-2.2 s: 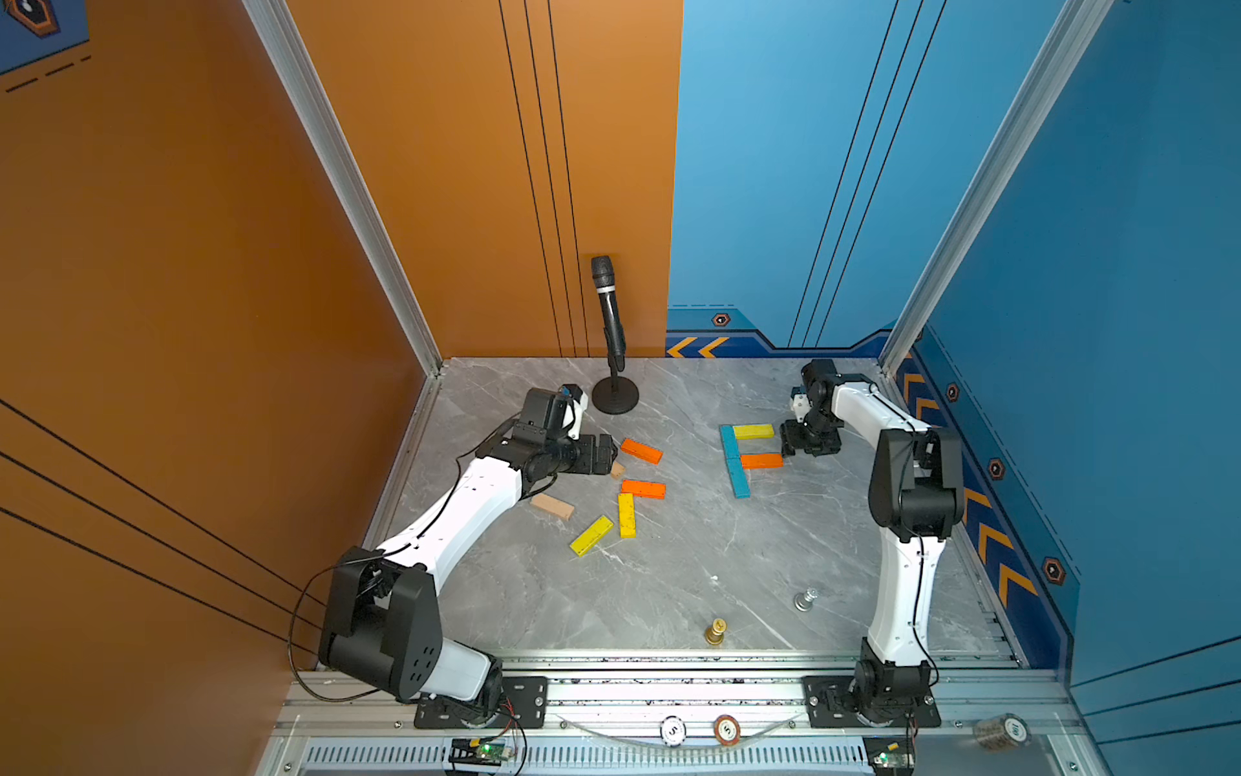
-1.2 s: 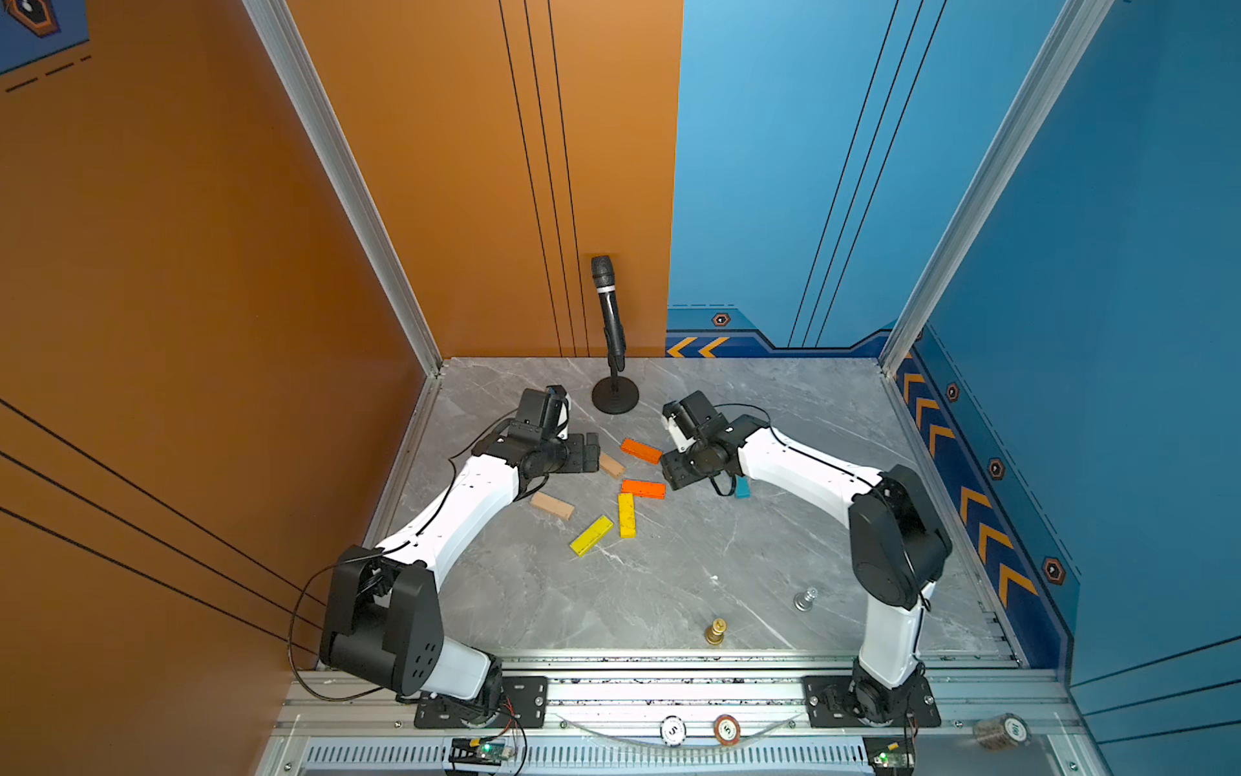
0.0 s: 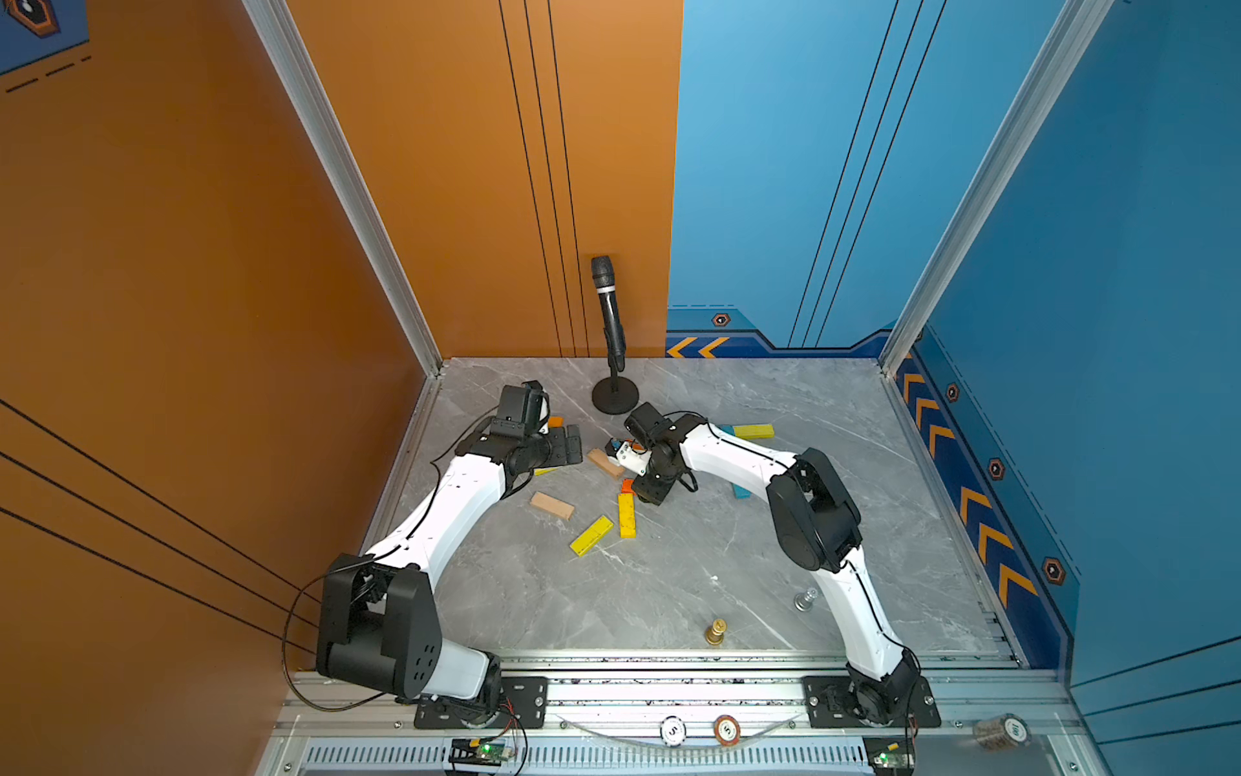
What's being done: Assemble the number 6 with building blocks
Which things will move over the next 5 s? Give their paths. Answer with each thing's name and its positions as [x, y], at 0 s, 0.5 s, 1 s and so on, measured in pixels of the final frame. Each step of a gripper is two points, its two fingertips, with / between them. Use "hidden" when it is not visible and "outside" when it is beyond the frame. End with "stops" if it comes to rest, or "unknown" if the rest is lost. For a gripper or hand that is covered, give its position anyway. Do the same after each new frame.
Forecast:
orange block: [642, 491] [644, 495] [710, 468] [766, 491] [790, 503] [789, 500] [785, 495] stops
robot's right gripper: [643, 499]/[653, 483] [648, 500]/[654, 490] [706, 474]/[716, 468] [776, 500]/[790, 499] [784, 515]/[798, 513] [782, 501]/[795, 500] [775, 499]/[791, 498] stops

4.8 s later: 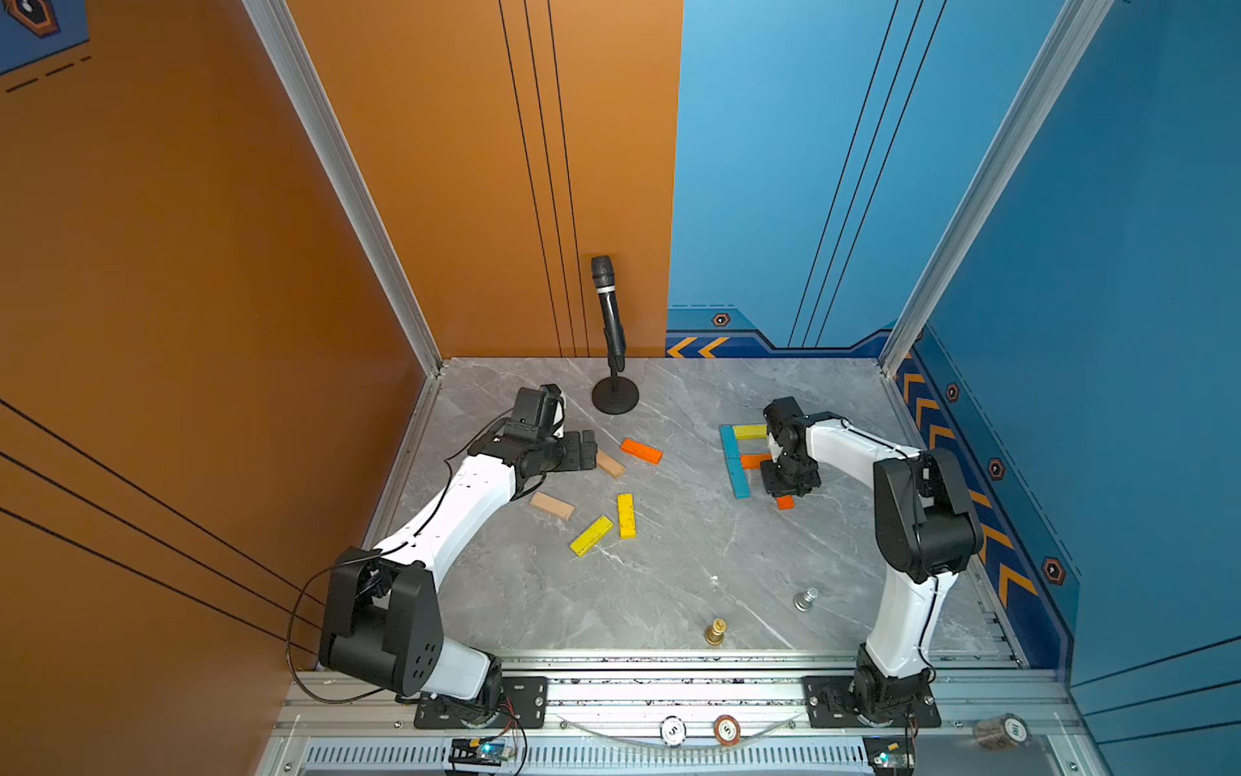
robot's left gripper: [552, 452]/[596, 449] [552, 453]/[597, 450] [555, 454]/[599, 451] [556, 454]/[600, 452] [556, 454]/[600, 452] [557, 454]/[602, 452] [557, 454]/[602, 452] [557, 454]/[601, 452] [552, 455]/[597, 453] [520, 456]/[566, 446] [519, 456]/[564, 446]
robot's right gripper: [775, 494]/[788, 492] [776, 494]/[789, 492] [776, 494]/[789, 492] [775, 493]/[789, 491] [775, 492]/[789, 491] [775, 492]/[788, 490] [774, 491]/[789, 489] [770, 476]/[798, 474] [686, 471]/[716, 462] [621, 510]/[647, 500] [622, 520]/[638, 515]

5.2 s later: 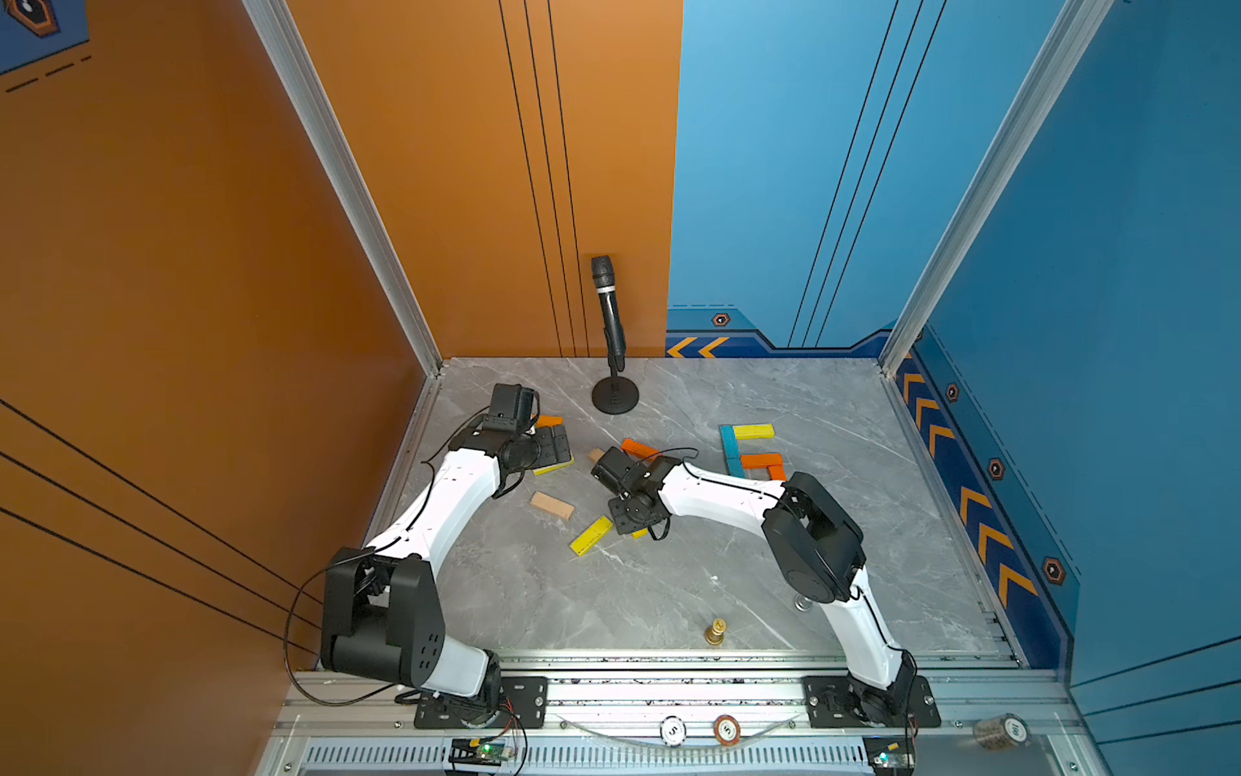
yellow block: [632, 518] [715, 526] [759, 535] [759, 536] [748, 530] [746, 523] [745, 520] [745, 520] hidden hidden [753, 514]
robot's left gripper: [519, 456]/[565, 445] [529, 458]/[574, 447] [540, 459]/[585, 450] stops
robot's right gripper: [627, 519]/[639, 515] [697, 498]/[710, 497] [766, 532]/[778, 539] [750, 530]/[760, 541] [743, 523]/[750, 535] [741, 510]/[750, 531] [732, 503]/[750, 522] [723, 524]/[747, 535] [717, 533]/[734, 540] [725, 528]/[738, 534] [727, 521]/[740, 527]

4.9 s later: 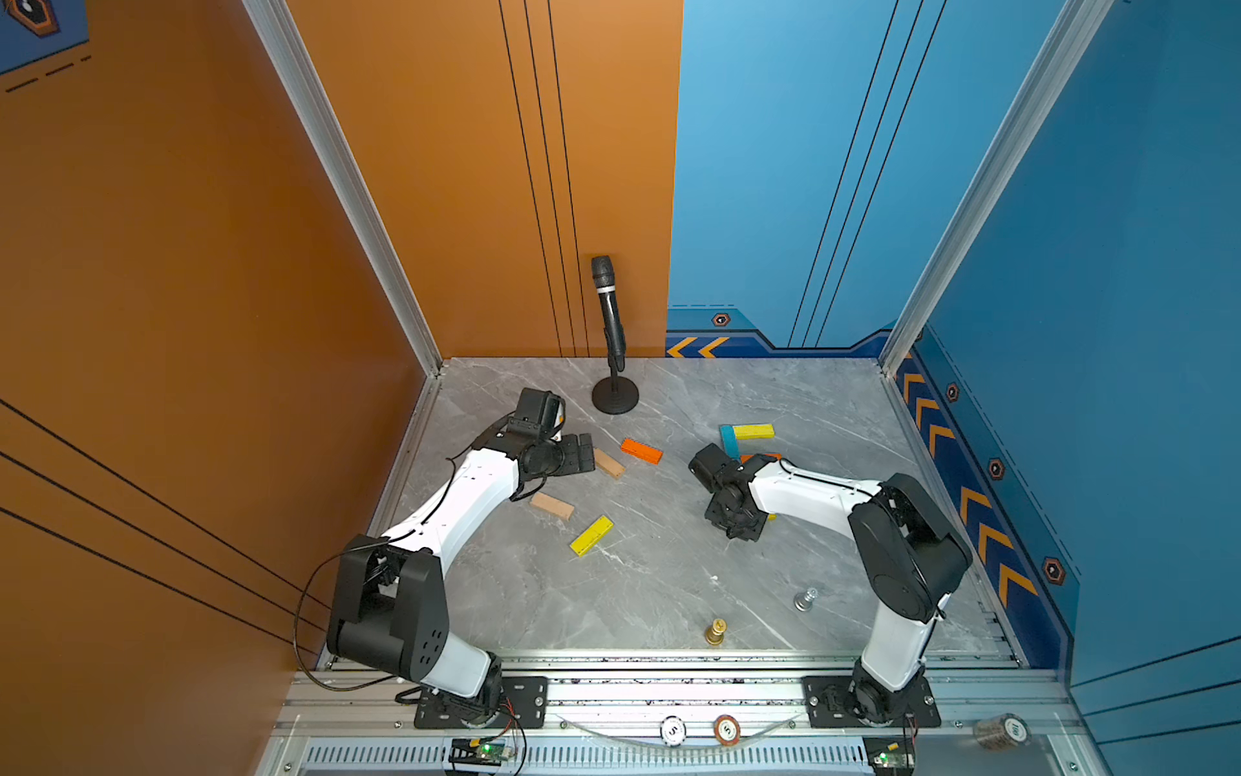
robot's right gripper: [728, 523]/[741, 529] [725, 518]/[741, 525] [725, 521]/[750, 530] [732, 519]/[754, 527] [733, 519]/[755, 524] [733, 519]/[756, 522] [737, 525]/[762, 526] [745, 527]/[771, 529] [754, 523]/[779, 526] [759, 521]/[783, 523] [769, 519]/[794, 522]

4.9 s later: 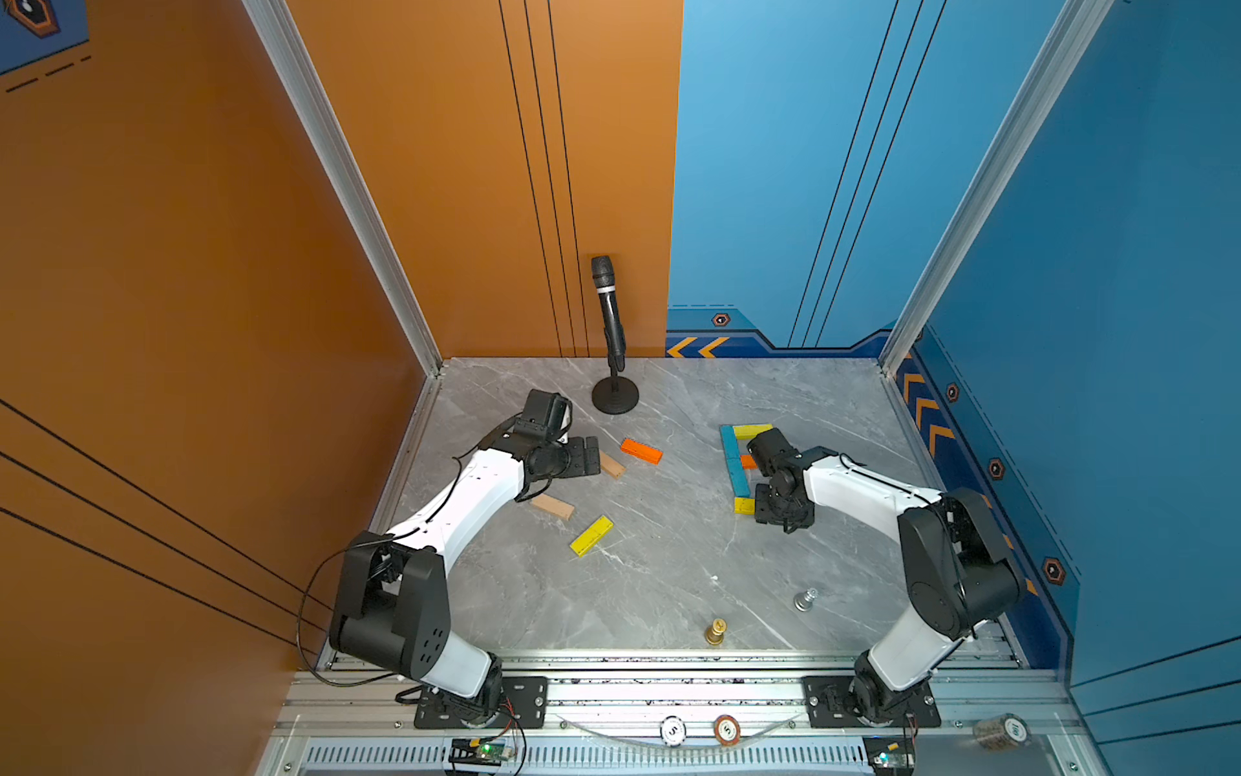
robot's right gripper: [765, 517]/[790, 520] [773, 520]/[798, 524] [773, 516]/[797, 521] [749, 522]/[774, 527] [721, 529]/[745, 533] [720, 517]/[744, 521] [727, 515]/[751, 519] [738, 516]/[762, 520] [740, 515]/[765, 518] [746, 516]/[770, 517] [752, 517]/[777, 516]

